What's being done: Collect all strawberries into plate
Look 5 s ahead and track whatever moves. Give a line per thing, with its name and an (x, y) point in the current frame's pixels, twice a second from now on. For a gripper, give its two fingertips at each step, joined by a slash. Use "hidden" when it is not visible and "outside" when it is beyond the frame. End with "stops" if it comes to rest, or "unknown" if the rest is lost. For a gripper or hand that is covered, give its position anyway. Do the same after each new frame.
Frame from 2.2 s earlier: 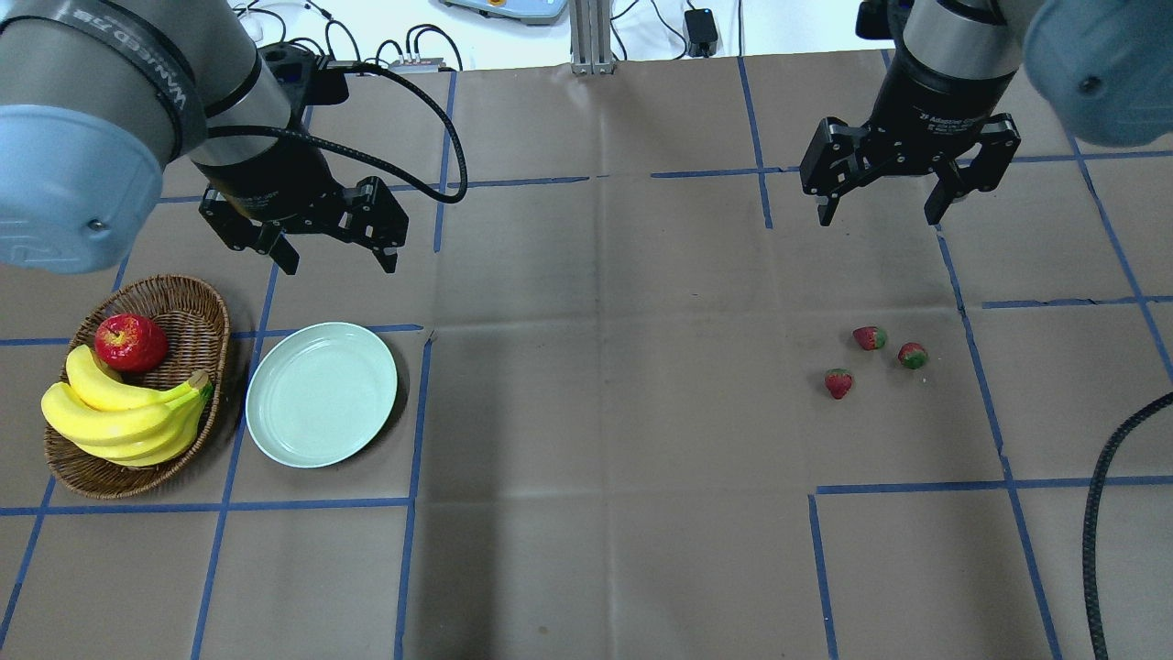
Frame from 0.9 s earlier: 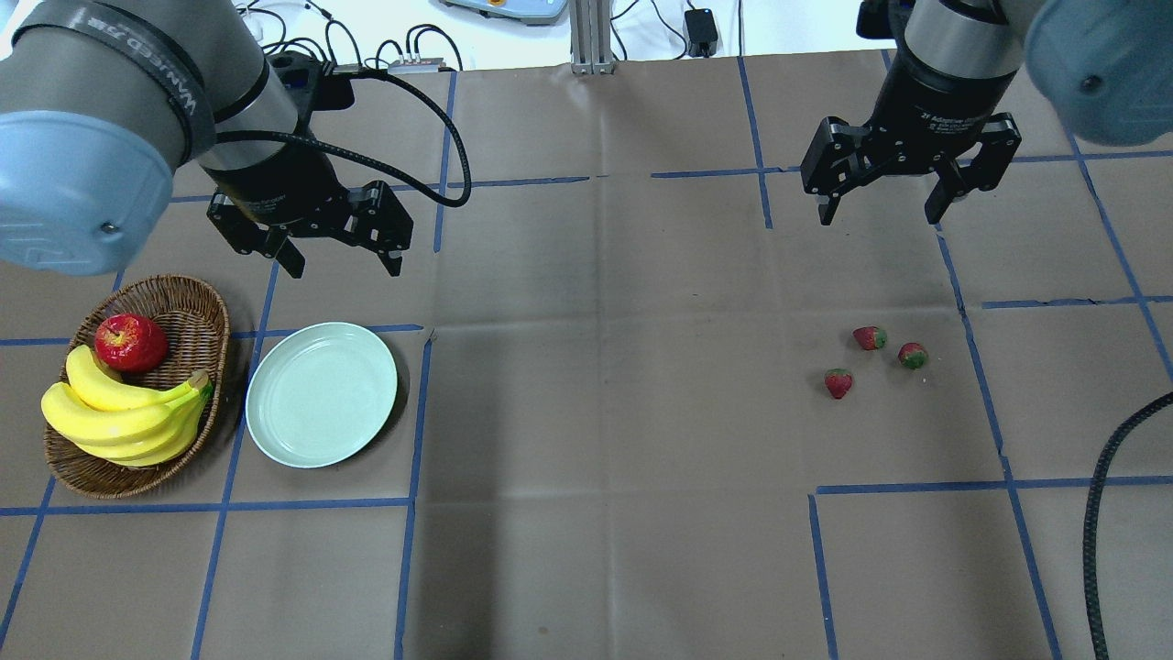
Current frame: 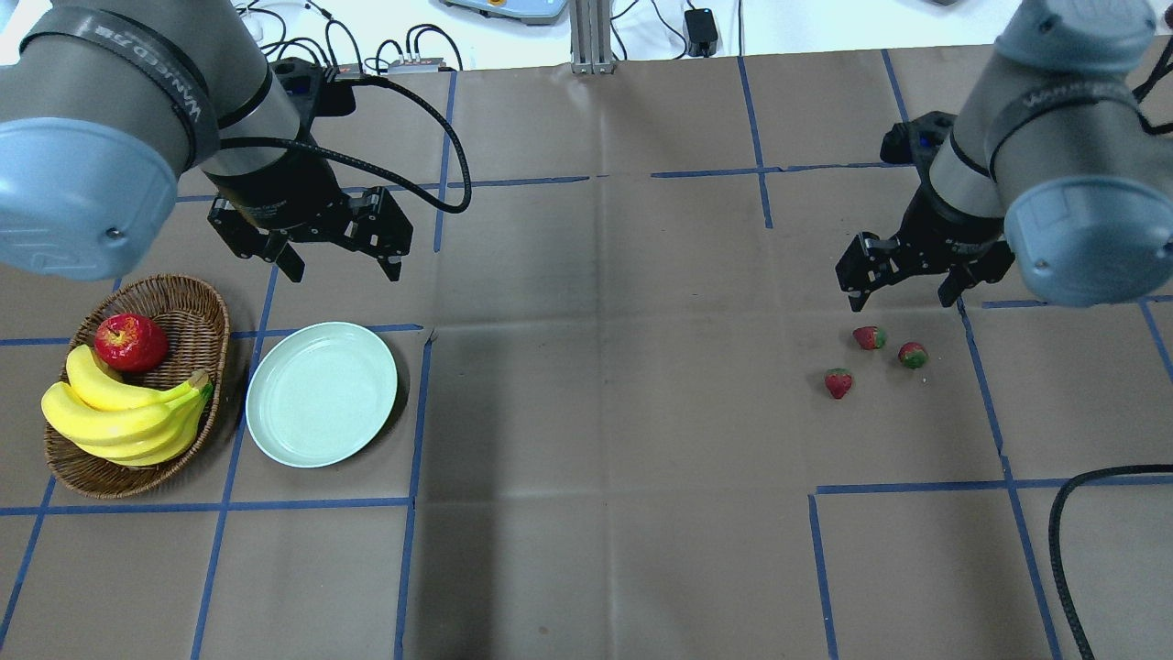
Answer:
red strawberry: (838, 383) (838, 383) (838, 383) (838, 383) (838, 385) (832, 359) (742, 313) (650, 309) (575, 303) (577, 278) (587, 257)
robot's left gripper: (313, 269)/(398, 268) (314, 275)/(398, 274) (317, 279)/(401, 278) (318, 280)/(402, 279) (318, 279)/(402, 278) (317, 278)/(401, 277) (316, 276)/(400, 275) (312, 275)/(396, 275) (311, 273)/(395, 276) (315, 274)/(397, 276) (344, 264)/(422, 264)
robot's right gripper: (855, 305)/(937, 302) (838, 363)/(911, 362) (801, 374)/(868, 373) (802, 384)/(861, 383) (813, 392)/(848, 391) (819, 363)/(843, 363) (724, 316)/(748, 318) (588, 306)/(610, 310) (565, 311)/(588, 315) (581, 279)/(647, 291) (705, 268)/(776, 271)

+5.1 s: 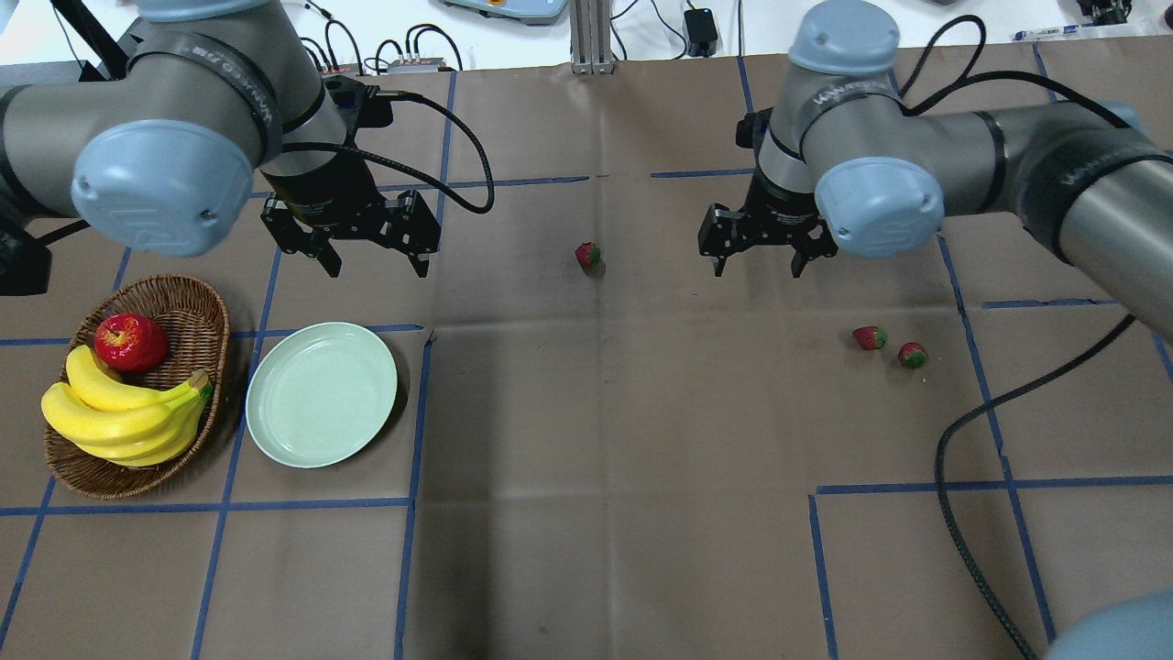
red strawberry: (588, 255) (588, 255) (588, 255) (588, 255) (587, 254) (585, 253) (575, 250) (501, 262) (379, 330) (326, 383) (324, 389)
red strawberry: (869, 337) (869, 337) (869, 337) (870, 338) hidden hidden hidden hidden (727, 287) (636, 300) (589, 307)
robot's left gripper: (352, 260)/(429, 260) (454, 217)/(522, 219) (543, 185)/(605, 186) (563, 214)/(622, 216) (566, 224)/(620, 224) (569, 228)/(619, 226) (582, 228)/(606, 227) (508, 231)/(533, 235) (365, 321)/(389, 329) (336, 358)/(360, 366) (310, 351)/(368, 368)
robot's right gripper: (720, 271)/(791, 273) (806, 278)/(873, 274) (835, 323)/(897, 315) (839, 352)/(899, 345) (856, 351)/(884, 348) (863, 332)/(886, 329) (871, 298)/(895, 295) (816, 287)/(840, 286) (717, 303)/(742, 304) (612, 312)/(635, 315) (571, 321)/(593, 324)

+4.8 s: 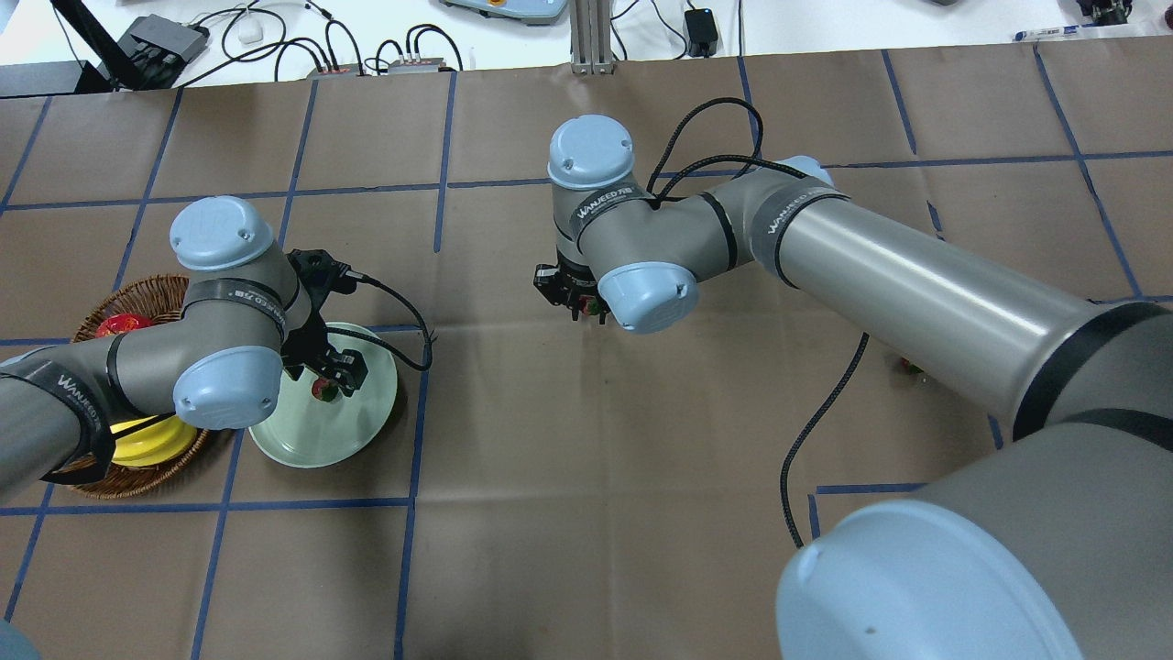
red strawberry: (590, 306) (587, 308) (586, 309) (586, 311) (586, 312) (586, 312) (586, 311) (582, 309) (571, 298) (462, 306) (343, 365)
red strawberry: hidden (916, 359) (916, 359) (916, 359) (916, 359) (916, 359) hidden (922, 360) (927, 344) (916, 291) (771, 289)
robot's left gripper: (324, 356)/(365, 368) (306, 349)/(365, 365) (313, 340)/(372, 356) (363, 314)/(425, 323) (473, 292)/(536, 289) (537, 274)/(597, 270) (558, 284)/(615, 280) (569, 289)/(614, 285) (578, 281)/(600, 280) (468, 284)/(491, 289) (347, 347)/(369, 355)
robot's right gripper: (579, 315)/(601, 318) (570, 310)/(601, 315) (582, 277)/(648, 289) (712, 262)/(784, 261) (863, 317)/(936, 313) (902, 369)/(970, 364) (895, 376)/(957, 372) (901, 364)/(940, 363) (912, 351)/(934, 350) (900, 299)/(924, 298) (750, 294)/(775, 295)

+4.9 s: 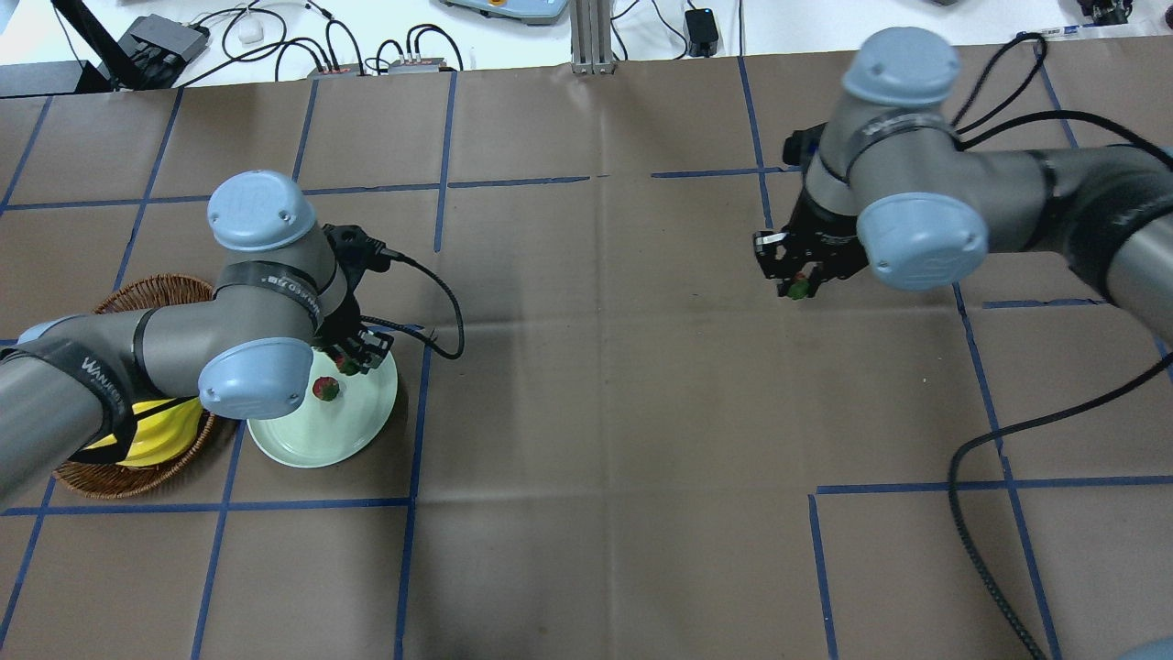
red strawberry: (324, 389) (297, 411) (275, 429) stops
red strawberry: (348, 361) (318, 385) stops
red strawberry: (795, 286) (642, 302) (587, 315) (583, 317) (581, 318) (579, 319) (578, 319) (578, 319) (571, 309) (436, 332) (351, 380)
robot's left gripper: (360, 339)/(382, 346) (316, 365)/(339, 373) (291, 355)/(349, 374) (324, 340)/(383, 353) (390, 314)/(452, 321) (498, 290)/(562, 292) (561, 287)/(621, 292) (569, 296)/(618, 300) (577, 291)/(597, 293) (449, 299)/(470, 305) (353, 360)/(374, 366)
robot's right gripper: (780, 290)/(804, 291) (627, 306)/(650, 309) (577, 320)/(598, 323) (566, 312)/(600, 318) (608, 249)/(678, 262) (732, 226)/(816, 234) (794, 269)/(893, 271) (828, 275)/(929, 279) (843, 272)/(947, 274) stops

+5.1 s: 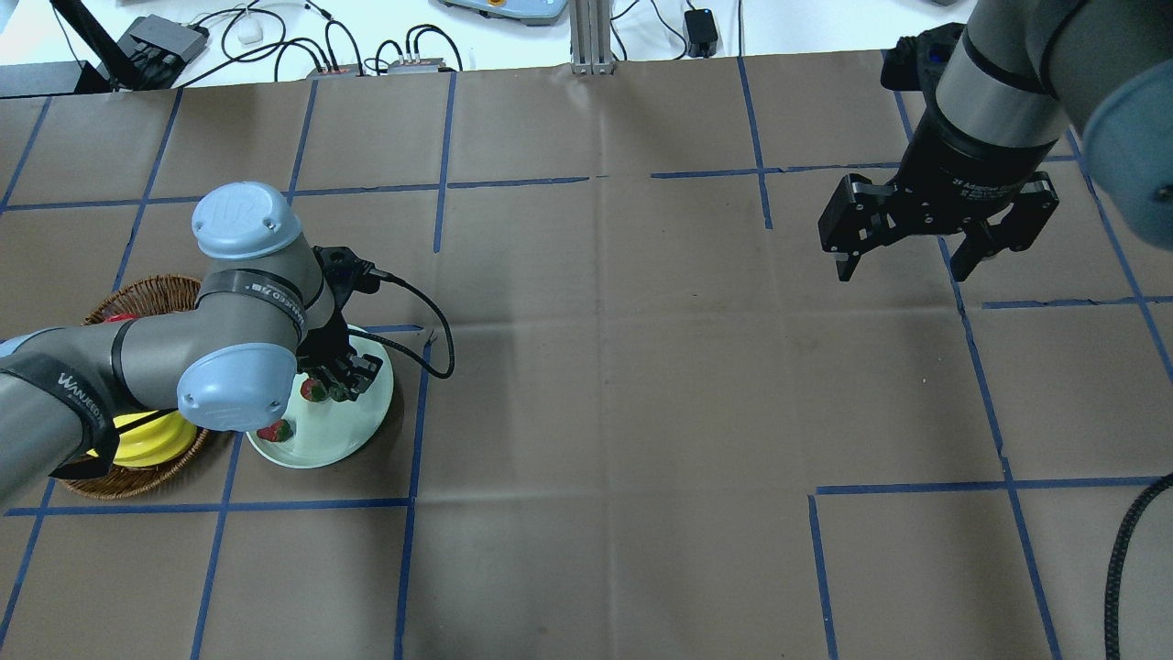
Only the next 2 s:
red strawberry: (343, 387) (354, 397) (364, 405) stops
robot's left gripper: (352, 365)/(373, 371) (362, 378)/(383, 384) (346, 359)/(399, 371) (342, 313)/(411, 323) (315, 267)/(399, 277)

